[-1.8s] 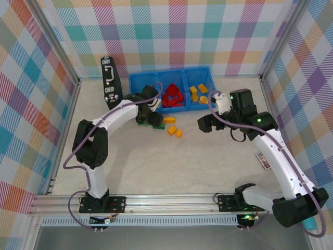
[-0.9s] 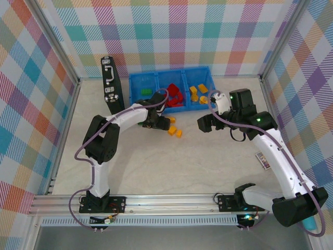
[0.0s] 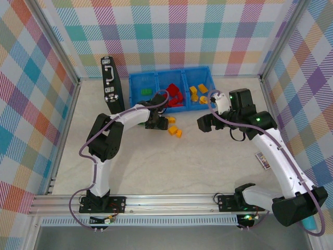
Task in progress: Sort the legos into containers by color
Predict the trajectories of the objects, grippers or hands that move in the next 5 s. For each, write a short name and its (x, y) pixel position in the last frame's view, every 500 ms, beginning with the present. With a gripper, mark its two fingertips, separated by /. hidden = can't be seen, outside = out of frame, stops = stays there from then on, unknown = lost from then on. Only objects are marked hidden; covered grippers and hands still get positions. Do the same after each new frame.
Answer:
robot's left gripper: (154, 127)/(164, 128) (149, 114)/(160, 115) (139, 97)/(149, 97) (141, 98)/(152, 98) (141, 99)/(153, 100) (149, 111)/(161, 113) (152, 116)/(163, 118) (153, 119)/(163, 120) (155, 118)/(163, 120) (153, 121)/(162, 122) (153, 121)/(162, 123)

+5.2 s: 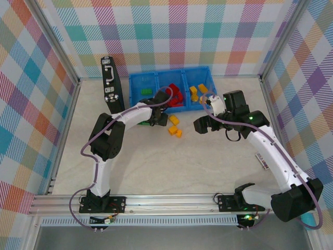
robot's left gripper: (153, 120)/(163, 122) (155, 121)/(163, 122) (156, 121)/(163, 122) (152, 109)/(159, 111) (144, 98)/(153, 99) (140, 103)/(151, 105) (141, 116)/(153, 118) (143, 121)/(155, 123) (148, 121)/(156, 122) (150, 122)/(155, 123) (147, 110)/(157, 112)

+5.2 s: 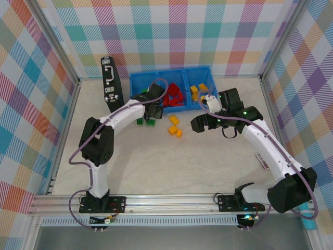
rectangular green lego: (150, 122) (150, 122) hidden hidden hidden hidden hidden (153, 98) stops
robot's left gripper: (146, 111)/(157, 113) (146, 117)/(157, 120) (146, 119)/(157, 122) (147, 121)/(156, 123) (144, 114)/(152, 115) (142, 99)/(150, 100) (138, 102)/(150, 103) (131, 113)/(143, 115) (130, 121)/(142, 123) (133, 122)/(143, 123) (137, 122)/(142, 122)
robot's right gripper: (193, 125)/(208, 119) (193, 125)/(208, 119) (192, 124)/(207, 119) (191, 124)/(206, 119) (191, 124)/(206, 119) (191, 124)/(207, 119) (191, 124)/(206, 119) (190, 121)/(205, 115) (184, 122)/(199, 117) (181, 119)/(196, 114) (177, 121)/(191, 116)

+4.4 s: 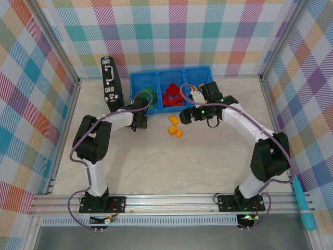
long yellow lego: (174, 120) (174, 120) (174, 120) hidden hidden hidden hidden hidden hidden hidden (196, 99)
robot's left gripper: (132, 123)/(142, 123) (137, 122)/(142, 122) (136, 114)/(141, 115) (143, 95)/(148, 95) (141, 94)/(150, 94) (140, 85)/(150, 85) (111, 88)/(127, 89) (112, 102)/(130, 105) (112, 99)/(131, 103) (113, 99)/(132, 103) (109, 97)/(129, 101)
robot's right gripper: (182, 119)/(197, 114) (178, 121)/(192, 116) (173, 125)/(186, 119) (171, 122)/(183, 116) (171, 122)/(180, 117) (173, 120)/(176, 118) (182, 111)/(186, 108) (199, 92)/(203, 90) (196, 99)/(205, 95) (170, 122)/(180, 117) (167, 131)/(177, 126)

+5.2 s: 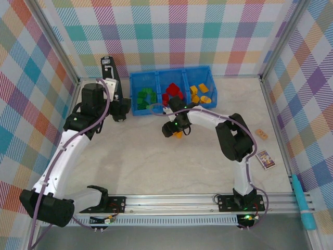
robot's left gripper: (106, 95)/(127, 100) (104, 95)/(126, 100) (104, 95)/(125, 100) (103, 95)/(125, 100) (101, 94)/(123, 100) (102, 94)/(124, 99) (102, 94)/(124, 99) (101, 94)/(123, 99) (101, 106)/(123, 110) (100, 117)/(121, 118) (101, 125)/(121, 125)
robot's right gripper: (166, 134)/(176, 129) (172, 132)/(177, 129) (195, 94)/(201, 92) (195, 91)/(203, 89) (191, 100)/(202, 96) (176, 130)/(186, 124) (175, 138)/(183, 132) (182, 134)/(185, 131) (206, 85)/(212, 83) (201, 95)/(206, 93) (196, 95)/(207, 90)

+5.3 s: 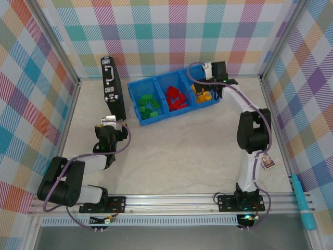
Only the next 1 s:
robot's right gripper: (198, 85)/(214, 79) (201, 94)/(218, 89) (216, 125)/(233, 125)

